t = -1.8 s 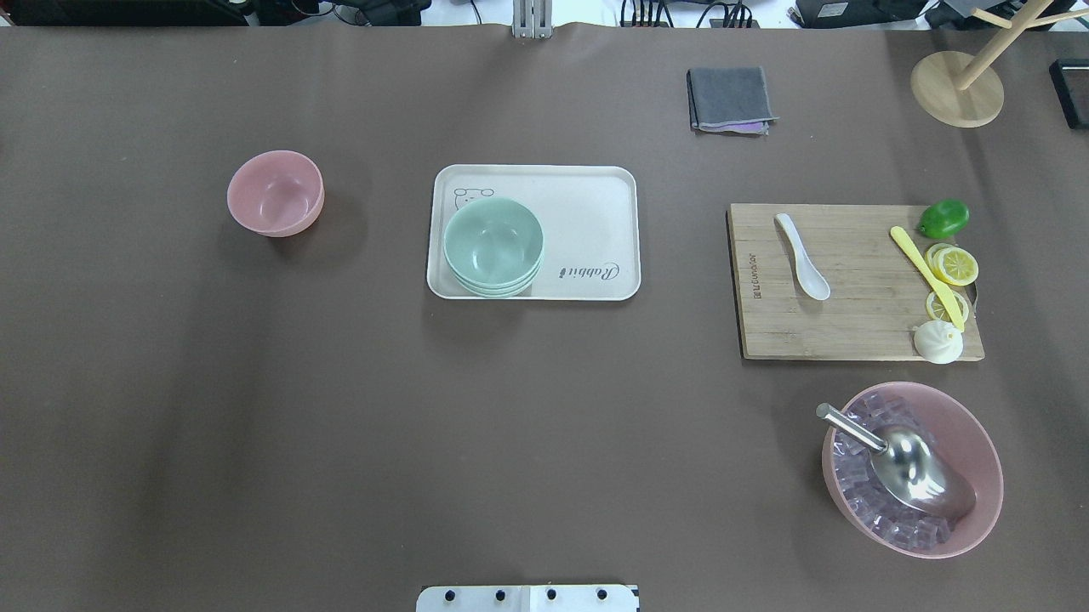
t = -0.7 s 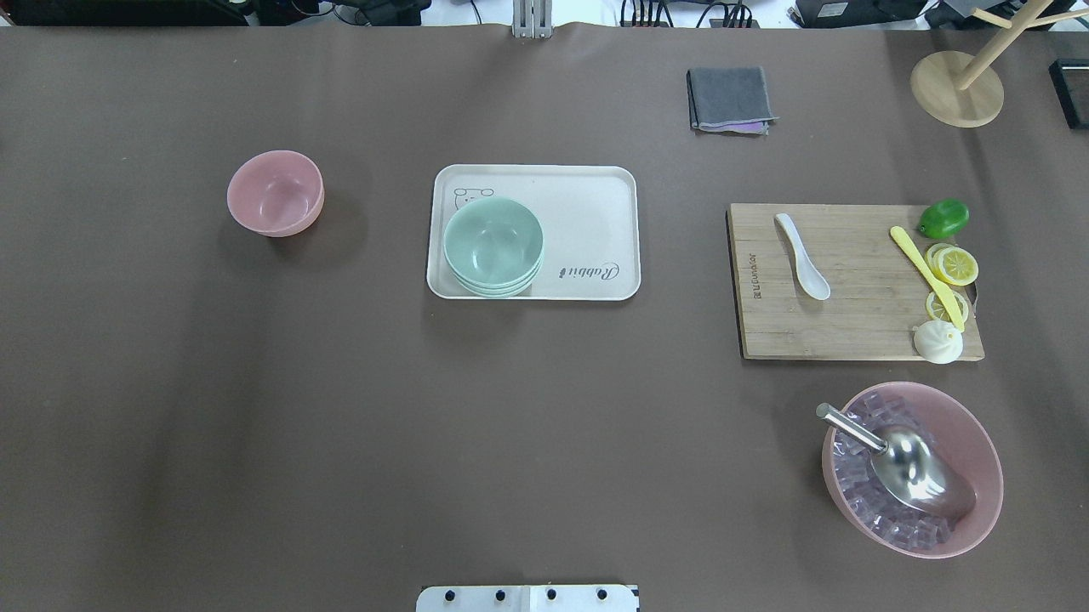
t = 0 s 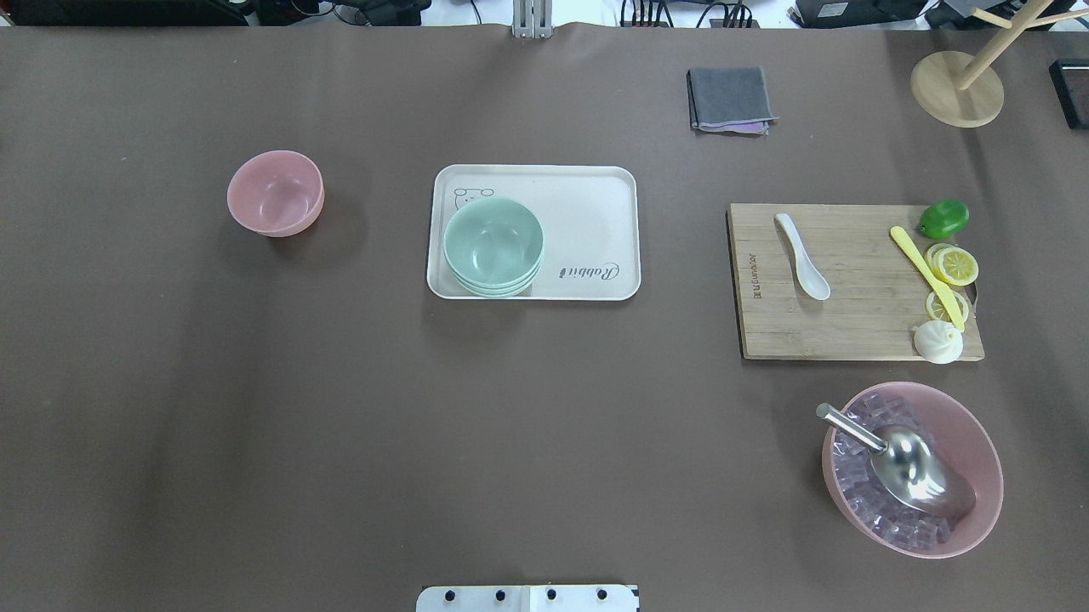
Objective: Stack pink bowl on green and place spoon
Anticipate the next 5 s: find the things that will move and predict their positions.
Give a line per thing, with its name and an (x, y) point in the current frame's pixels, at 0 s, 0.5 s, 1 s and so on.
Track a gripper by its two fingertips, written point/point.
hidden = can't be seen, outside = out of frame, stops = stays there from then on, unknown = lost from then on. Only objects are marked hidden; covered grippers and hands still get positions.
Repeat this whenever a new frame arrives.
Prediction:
robot's left gripper: outside outside outside outside outside outside outside outside (50, 158)/(114, 159) (171, 179)/(226, 175) (199, 187)/(249, 185)

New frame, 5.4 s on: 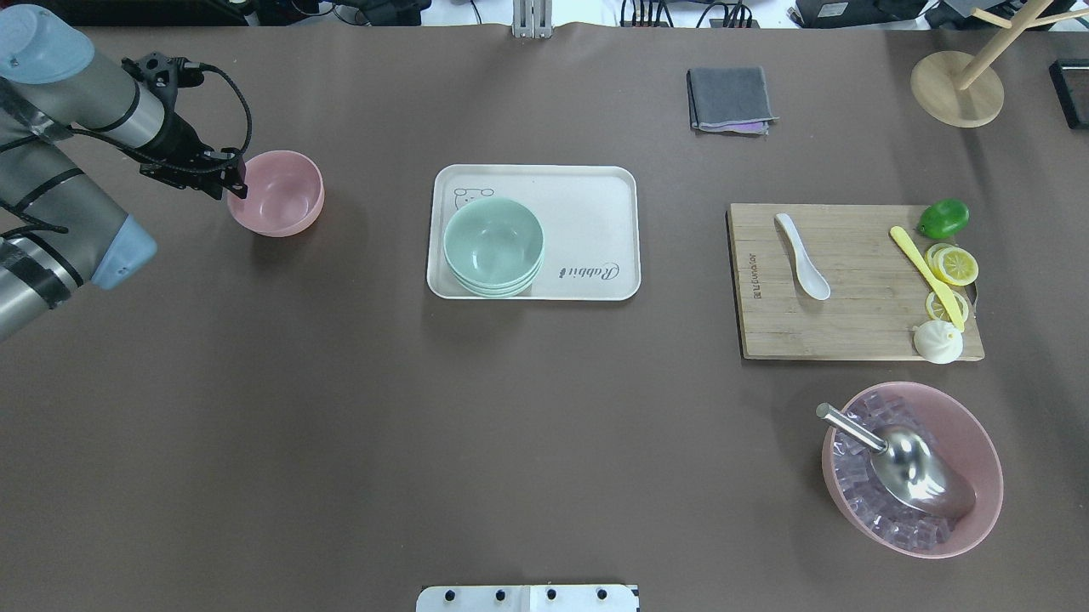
small pink bowl: (276, 194) (277, 189) (253, 145) (249, 107) (253, 93) (258, 88) (259, 87) (260, 86) (271, 83) (332, 101) (420, 155)
white soup spoon: (805, 260) (805, 260) (805, 260) (805, 260) (805, 260) (805, 260) (805, 260) (808, 261) (818, 251) (838, 209) (857, 173)
robot's left gripper: (217, 193)/(247, 192) (238, 193)/(240, 193) (209, 152)/(211, 151) (200, 117)/(202, 116) (207, 105)/(209, 104) (212, 102)/(214, 101) (212, 102)/(214, 101) (212, 102)/(214, 101) (216, 97)/(219, 96) (287, 111)/(289, 110) (374, 171)/(376, 170)
robot's right gripper: outside outside (1080, 172)/outside (898, 151)/(963, 154) (799, 185)/(859, 177) (776, 221)/(831, 210) (773, 240)/(822, 230) (778, 247)/(808, 241) (794, 240)/(803, 237) (816, 188)/(826, 187) (841, 151)/(852, 150)

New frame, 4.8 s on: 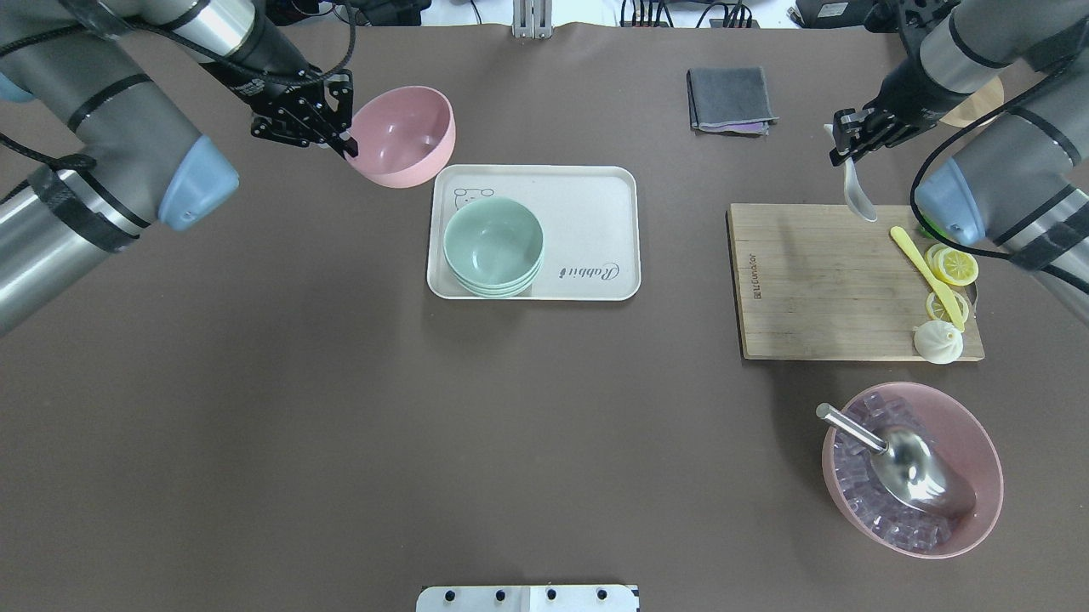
small pink bowl: (400, 136) (464, 197) (479, 213) (488, 224) (489, 229) (491, 233) stops
white soup spoon: (852, 179) (868, 162) (874, 158) (879, 157) (821, 157) (761, 159) (700, 160) (572, 198) (521, 209) (489, 212) (489, 217)
robot's left gripper: (351, 152)/(353, 152) (418, 212)/(420, 211) (433, 233)/(436, 232) (439, 234)/(441, 234) (439, 236)/(444, 234) (400, 212)/(456, 193) (233, 112)/(290, 83) (57, 107)/(116, 97) (36, 127)/(95, 119) stops
robot's right gripper: (834, 161)/(844, 160) (850, 140)/(860, 140) (858, 137)/(868, 137) (860, 137)/(870, 136) (861, 136)/(871, 135) (846, 123)/(857, 123) (697, 128)/(709, 130) (562, 165)/(573, 168) (495, 175)/(507, 179) (484, 177)/(496, 180) (478, 178)/(514, 187)

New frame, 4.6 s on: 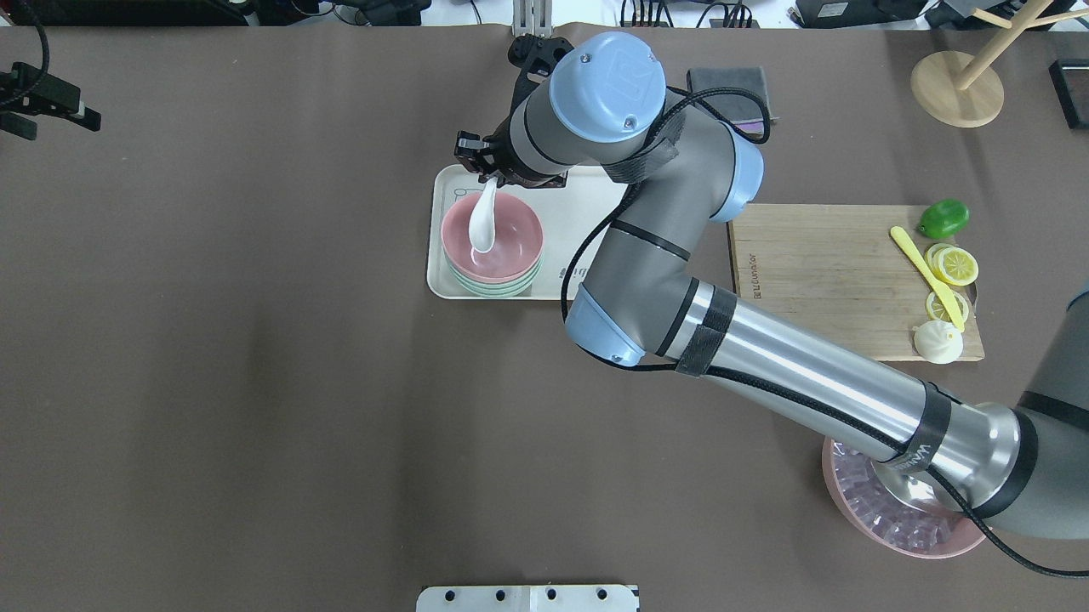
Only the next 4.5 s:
robot's left gripper: (36, 131)/(95, 123) (35, 132)/(94, 124) (15, 125)/(76, 119) outside outside outside outside outside outside outside
robot's right gripper: (485, 177)/(496, 181) (477, 177)/(516, 188) (501, 164)/(565, 181) (681, 144)/(740, 152) (899, 157)/(962, 146) outside outside outside outside outside

